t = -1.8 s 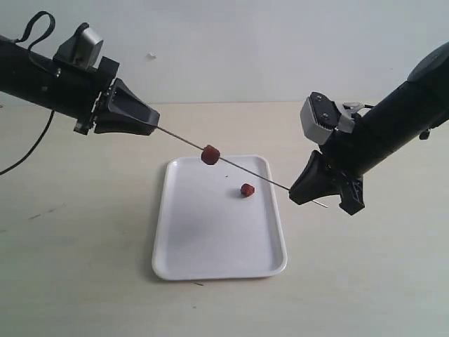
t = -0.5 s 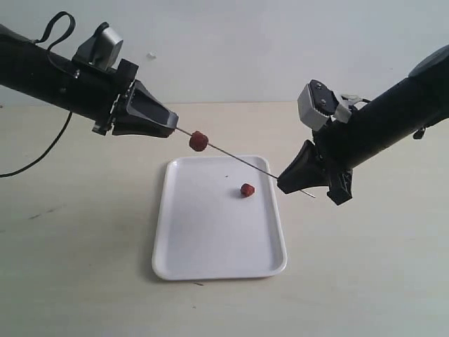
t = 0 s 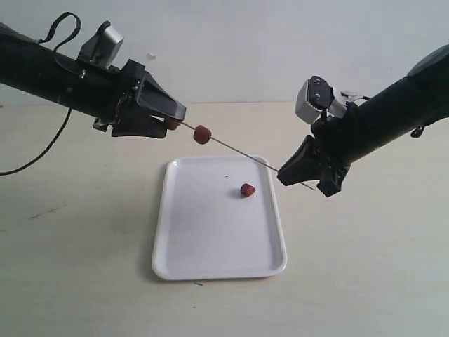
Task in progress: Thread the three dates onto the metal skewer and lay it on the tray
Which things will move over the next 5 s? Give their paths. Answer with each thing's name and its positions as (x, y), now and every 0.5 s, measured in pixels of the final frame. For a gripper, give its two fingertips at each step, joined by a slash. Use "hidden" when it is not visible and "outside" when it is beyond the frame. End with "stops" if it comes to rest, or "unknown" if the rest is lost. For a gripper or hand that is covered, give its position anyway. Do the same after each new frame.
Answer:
thin metal skewer: (228, 147) (231, 108) (269, 46) (288, 37) (290, 41) (290, 42) (290, 43) (290, 43) (290, 43) (291, 51) (298, 99)
red date: (202, 135) (214, 97) (250, 19) (267, 8) (271, 14) (271, 15) (271, 15) (271, 15) (271, 15) (272, 25) (281, 80)
red date: (173, 121) (191, 78) (231, 0) hidden hidden hidden hidden hidden hidden (253, 0) (266, 60)
red date: (247, 190) (247, 190) (247, 190) (247, 190) (247, 190) (247, 190) (247, 190) (247, 190) (246, 191) (240, 182) (235, 117)
robot's left gripper: (168, 133)/(187, 116) (159, 129)/(178, 115) (172, 146)/(195, 147) (215, 177)/(241, 190) (220, 176)/(251, 190) (232, 176)/(263, 193) (231, 180)/(260, 199) (235, 184)/(256, 199) (239, 187)/(252, 196) (232, 179)/(246, 186) (233, 121)/(246, 114)
robot's right gripper: (279, 180)/(279, 179) (278, 149)/(278, 148) (298, 99)/(298, 99) (312, 95)/(312, 95) (313, 97)/(314, 97) (313, 98)/(314, 98) (313, 98)/(314, 98) (313, 98)/(313, 98) (313, 98)/(313, 98) (317, 105)/(317, 105) (322, 144)/(322, 144)

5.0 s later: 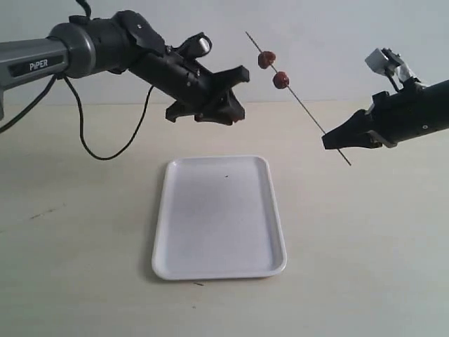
thin metal skewer: (298, 99) (304, 134) (294, 148) (293, 148) (295, 146) (297, 145) (297, 145) (297, 144) (292, 140) (285, 135) (280, 131)
red date: (281, 80) (283, 117) (271, 130) (271, 130) (273, 128) (275, 126) (274, 126) (274, 126) (271, 122) (263, 115) (259, 110)
red date: (266, 60) (265, 100) (253, 112) (253, 112) (254, 110) (256, 107) (255, 108) (255, 107) (253, 103) (248, 96) (245, 92)
red date: (235, 117) (230, 88) (228, 84) (227, 81) (227, 80) (227, 80) (227, 80) (228, 80) (229, 80) hidden hidden
robot's left gripper: (233, 121)/(246, 114) (229, 94)/(240, 83) (227, 89)/(238, 78) (225, 85)/(236, 74) (225, 85)/(236, 74) (225, 84)/(236, 74) (226, 84)/(236, 74) (226, 84)/(236, 74) (229, 85)/(239, 75) (230, 86)/(241, 75) (243, 87)/(254, 77)
robot's right gripper: (322, 144)/(322, 144) (332, 173)/(332, 173) (325, 188)/(326, 187) (324, 188)/(325, 188) (326, 196)/(326, 196) (328, 183)/(329, 183) (330, 188)/(330, 188) (329, 186)/(329, 186) (326, 183)/(327, 183) (319, 180)/(319, 180) (306, 170)/(307, 170)

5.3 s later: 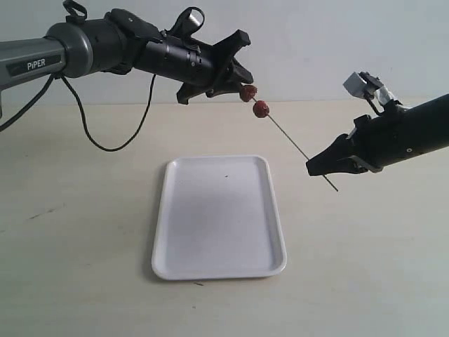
thin metal skewer: (281, 131) (281, 133) (283, 134) (291, 134) (297, 139) (299, 146) (299, 146) (299, 144) (297, 141) (296, 137) (289, 131)
red date: (261, 109) (260, 112) (260, 114) (266, 113) (271, 118) (273, 125) (273, 126) (273, 124) (272, 121) (271, 117) (266, 112)
red date: (248, 93) (246, 96) (245, 99) (251, 98) (255, 103) (257, 110) (257, 110) (257, 108) (256, 105) (255, 102) (251, 97)
red date: hidden hidden (227, 75) (230, 77) (232, 82) (234, 87) (235, 86) (235, 85) (236, 84) stops
robot's right gripper: (306, 170)/(307, 170) (306, 170)/(307, 170) (309, 171)/(309, 171) (318, 171)/(318, 170) (329, 183)/(330, 183) (331, 181)/(331, 180) (329, 184)/(329, 184) (333, 187)/(333, 187) (330, 185)/(331, 185) (324, 174)/(325, 174) (316, 169)/(317, 169)

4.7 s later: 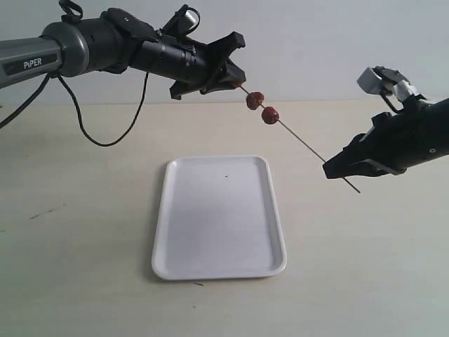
thin metal skewer: (294, 135) (286, 128) (284, 124) (284, 133) (284, 142) (283, 150) (273, 187) (264, 166) (255, 130) (221, 202) (199, 227)
red date: (270, 115) (263, 110) (260, 106) (260, 116) (259, 126) (258, 136) (247, 164) (243, 139) (240, 100) (215, 172) (202, 196)
red date: (255, 100) (248, 95) (246, 92) (247, 103) (247, 115) (248, 126) (237, 153) (235, 127) (235, 87) (214, 159) (204, 185)
red date: (236, 82) (237, 82) (239, 84) (237, 95) (236, 106) (235, 117) (225, 140) (226, 113) (230, 74) (213, 146) (206, 170)
robot's left gripper: (240, 85)/(250, 78) (239, 85)/(249, 78) (241, 87)/(250, 79) (240, 91)/(256, 79) (227, 99)/(249, 83) (201, 113)/(201, 113) (183, 129)/(183, 129) (131, 143)/(132, 143) (131, 130)/(131, 130) (68, 109)/(68, 109) (68, 109)/(68, 109)
robot's right gripper: (324, 171)/(324, 171) (314, 164)/(314, 164) (312, 158)/(312, 158) (311, 156)/(312, 156) (312, 154)/(313, 154) (311, 180)/(312, 180) (298, 223)/(298, 223) (263, 194)/(264, 194) (263, 166)/(264, 166) (220, 238)/(221, 238) (206, 243)/(228, 247)

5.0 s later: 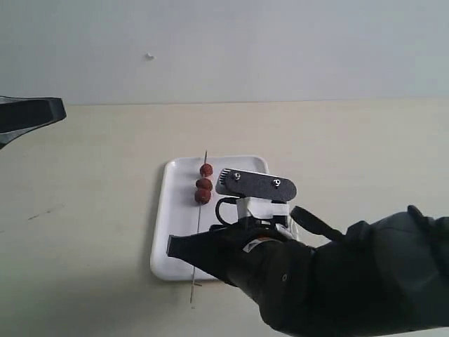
robot's left gripper: (68, 109)/(68, 109) (12, 87)/(12, 87) (20, 151)/(20, 152) (20, 151)/(20, 152) (20, 151)/(20, 152) (20, 151)/(20, 152) (20, 151)/(20, 152) (20, 151)/(20, 152) outside outside outside
robot's right gripper: (206, 243)/(228, 247) (225, 132)/(225, 132) (230, 108)/(230, 108) (363, 46)/(364, 46) outside outside outside outside stops

